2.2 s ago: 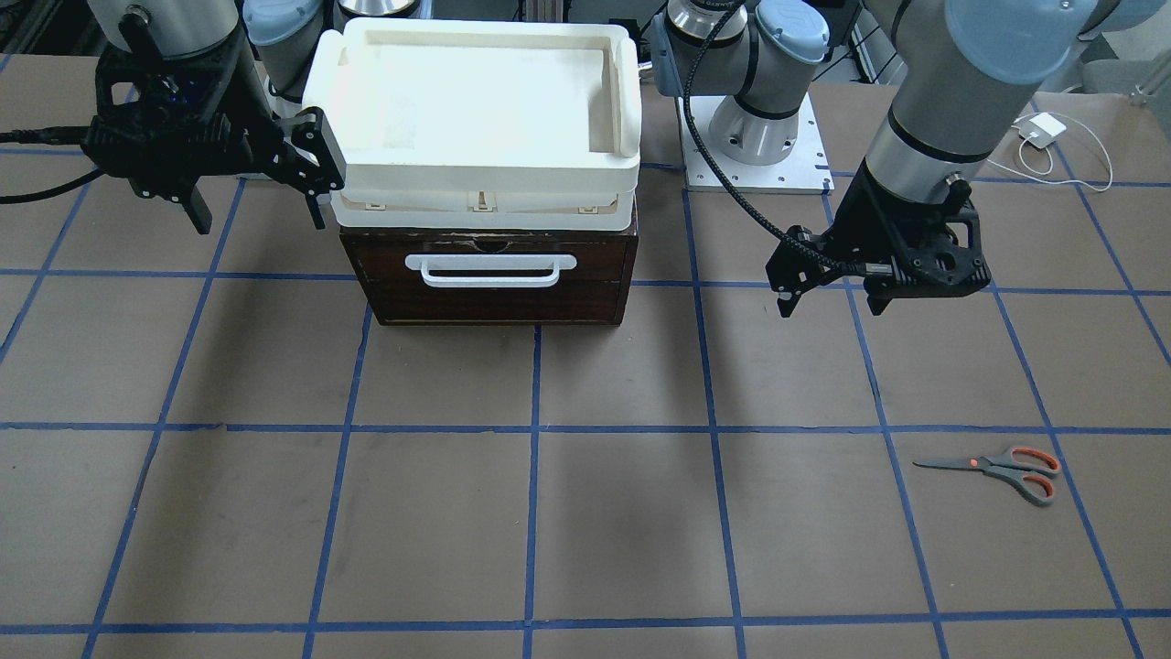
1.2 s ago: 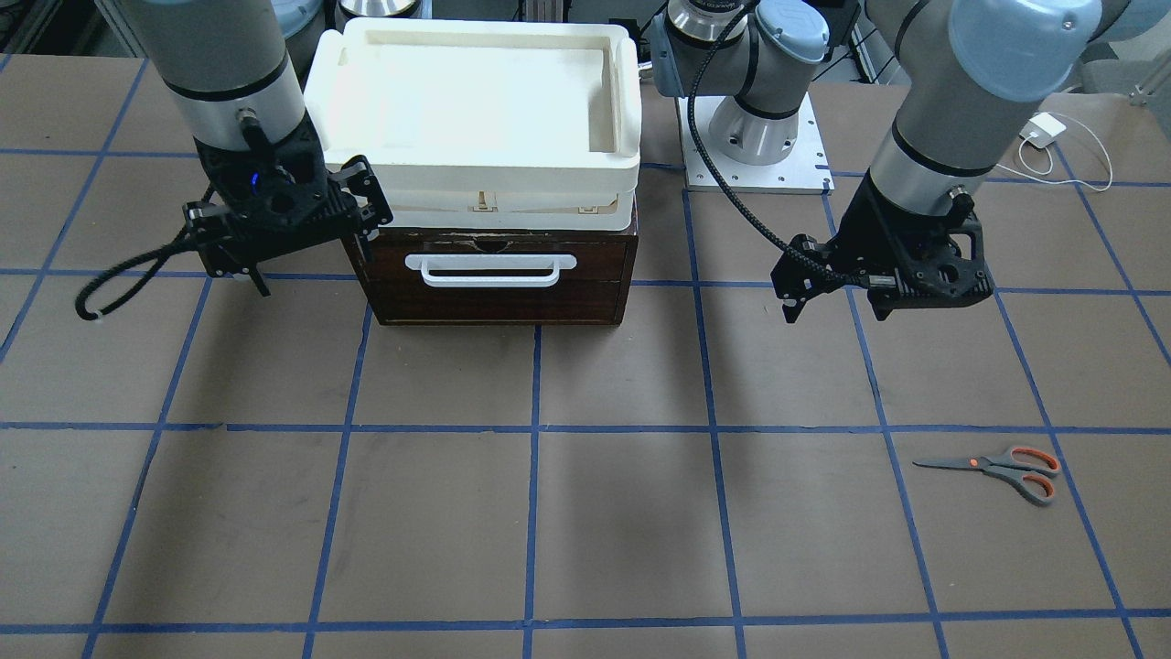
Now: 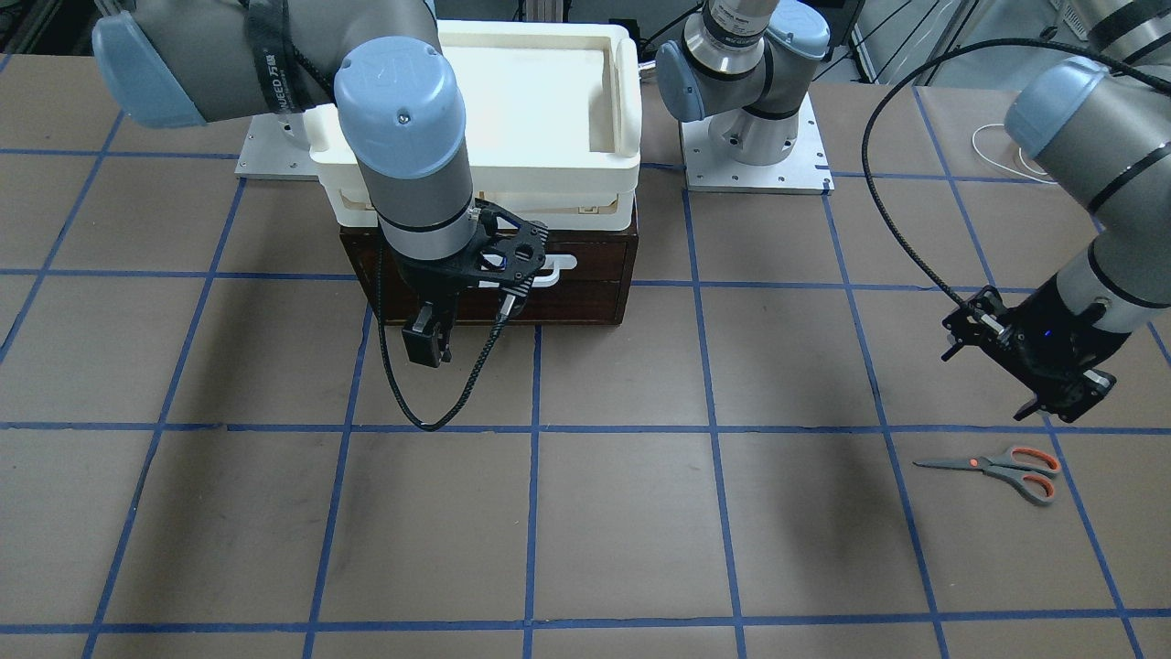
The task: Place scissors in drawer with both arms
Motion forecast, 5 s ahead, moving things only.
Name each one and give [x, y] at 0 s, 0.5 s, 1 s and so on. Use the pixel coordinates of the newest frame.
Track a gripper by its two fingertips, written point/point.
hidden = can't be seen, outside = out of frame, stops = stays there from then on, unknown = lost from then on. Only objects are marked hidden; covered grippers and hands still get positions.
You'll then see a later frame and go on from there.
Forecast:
robot's left gripper: [1009, 412]/[942, 359] [1032, 448]/[985, 384] [1020, 488]/[992, 423] [1000, 501]/[980, 437] [998, 503]/[981, 441] [996, 503]/[980, 442] [993, 500]/[980, 445] [990, 485]/[985, 461] [996, 488]/[991, 466] [1006, 493]/[999, 470] [984, 497]/[977, 474]
robot's right gripper: [469, 285]/[440, 354] [477, 286]/[465, 357] [484, 269]/[474, 341] [488, 279]/[478, 350] [488, 271]/[481, 342] [487, 277]/[484, 347] [488, 277]/[487, 347] [489, 269]/[487, 339] [486, 271]/[485, 340] [485, 275]/[484, 344] [488, 288]/[486, 356]

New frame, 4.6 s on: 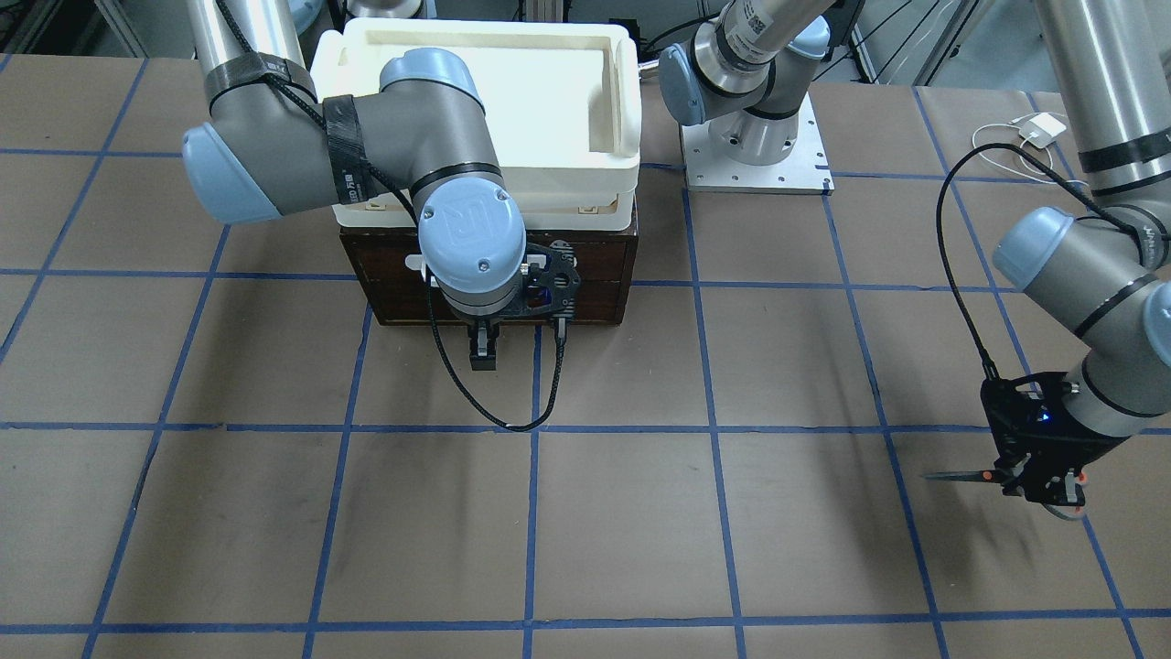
grey scissors with orange handles: [1014, 483] [1005, 485] [996, 488] [991, 489] stops
wooden drawer with white handle: [490, 231] [492, 237] [493, 244] [494, 250] [493, 255] [492, 261] [494, 278] [495, 295] [489, 311] stops
robot's left gripper: [1004, 493]/[997, 470] [982, 498]/[975, 474] [978, 499]/[971, 476] stops
robot's right gripper: [485, 276]/[484, 345] [488, 289]/[487, 358] [492, 304]/[491, 373] [497, 321]/[496, 390] [497, 322]/[496, 390] [497, 329]/[500, 398] [502, 353]/[505, 421] [506, 377]/[509, 448] [493, 401]/[496, 474] [494, 418]/[497, 492] [496, 422]/[499, 496]

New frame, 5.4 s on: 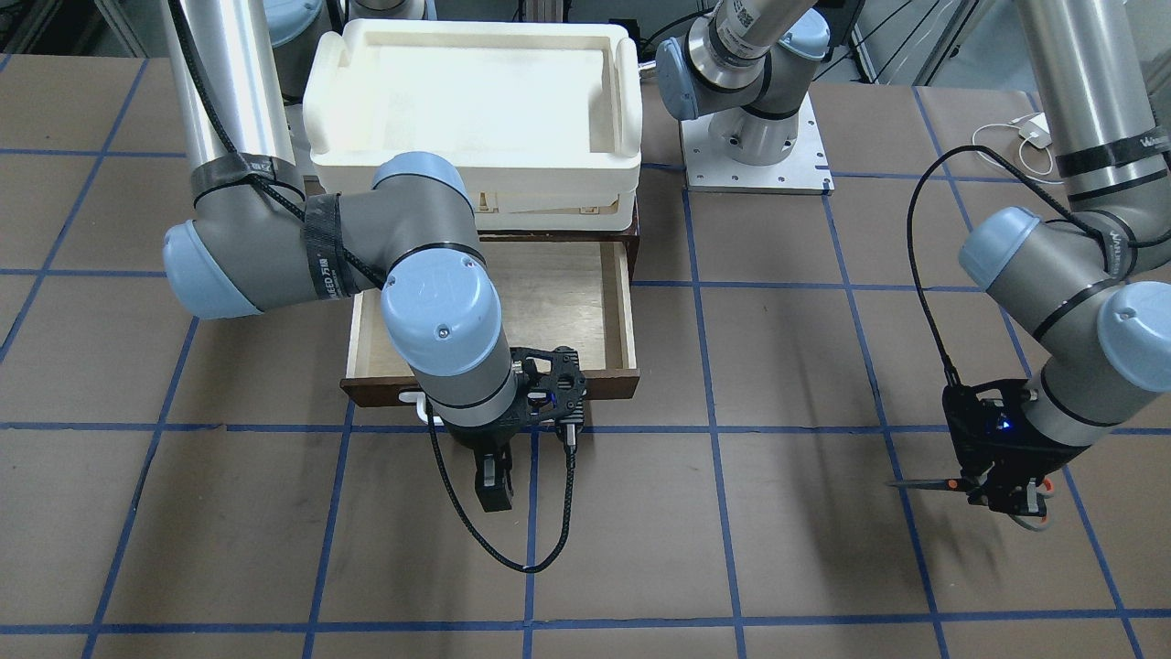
grey scissors with orange handles: [983, 491] [959, 491] [936, 492] [878, 472] [807, 444] [711, 397] [616, 349] [571, 328] [552, 320] [536, 315] [536, 323]
robot's left gripper: [970, 501]/[964, 478] [966, 502]/[959, 479] [923, 503]/[917, 479] [892, 492]/[885, 467] [794, 456]/[787, 431] [694, 397]/[688, 373] [600, 352]/[598, 330] [549, 322]/[549, 301] [538, 312]/[539, 291] [531, 321]/[532, 300] [529, 324]/[530, 287]
robot's right gripper: [499, 417]/[501, 492] [503, 391]/[502, 467] [460, 330]/[440, 411] [394, 282]/[344, 359] [393, 219]/[313, 278] [380, 190]/[281, 224] [371, 181]/[267, 201] [358, 179]/[253, 198] [346, 184]/[240, 200] [332, 196]/[228, 208] [316, 197]/[211, 200]

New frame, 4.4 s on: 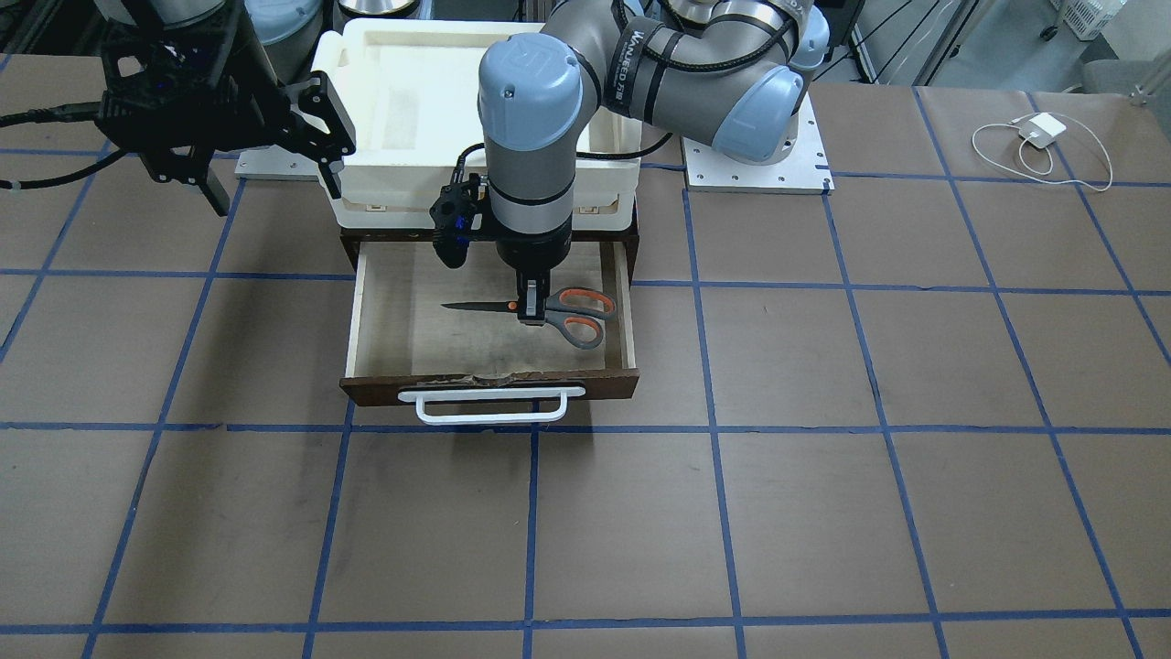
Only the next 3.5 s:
robot's left gripper: [533, 320]/[534, 298] [529, 326]/[530, 289] [541, 323]/[525, 271] [675, 346]/[611, 299] [815, 355]/[721, 329] [895, 346]/[802, 332] [883, 326]/[795, 317] [868, 299]/[780, 289]
robot's right gripper: [335, 194]/[230, 208] [325, 196]/[220, 203] [292, 204]/[186, 196] [304, 205]/[198, 201] stops

